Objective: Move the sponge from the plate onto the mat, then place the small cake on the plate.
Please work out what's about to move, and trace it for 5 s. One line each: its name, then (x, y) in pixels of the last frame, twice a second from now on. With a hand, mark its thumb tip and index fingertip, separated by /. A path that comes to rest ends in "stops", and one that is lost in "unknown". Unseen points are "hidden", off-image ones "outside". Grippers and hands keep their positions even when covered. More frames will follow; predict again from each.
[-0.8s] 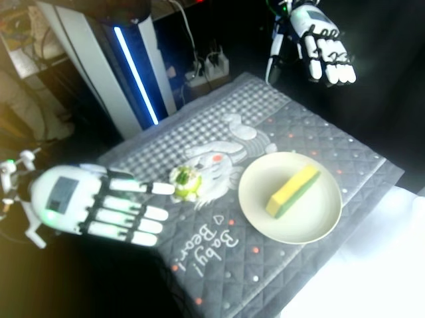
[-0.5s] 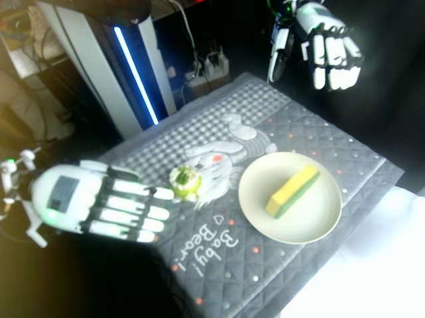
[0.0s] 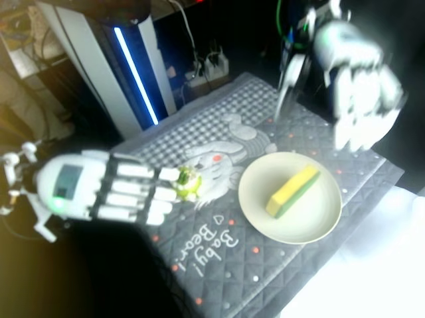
yellow and green sponge: (293, 191) (293, 191) (295, 166) (273, 120) (260, 111) (263, 129) (264, 139) stops
left robot hand: (145, 164)/(179, 174) (148, 164)/(183, 168) (150, 165)/(184, 167) (151, 165)/(186, 167) (159, 166)/(194, 165) (172, 167)/(205, 162) (180, 170)/(212, 165) (182, 176)/(211, 176) (234, 177)/(263, 175) (280, 175)/(312, 174) (296, 174)/(329, 177)
right robot hand: (276, 120)/(339, 149) (278, 160)/(314, 190) (288, 149)/(316, 177) (276, 103)/(294, 130) (258, 86)/(278, 111) (249, 88)/(285, 109) (245, 87)/(294, 101) (249, 84)/(304, 85) (248, 83)/(304, 82) (245, 84)/(300, 86) (243, 84)/(298, 89)

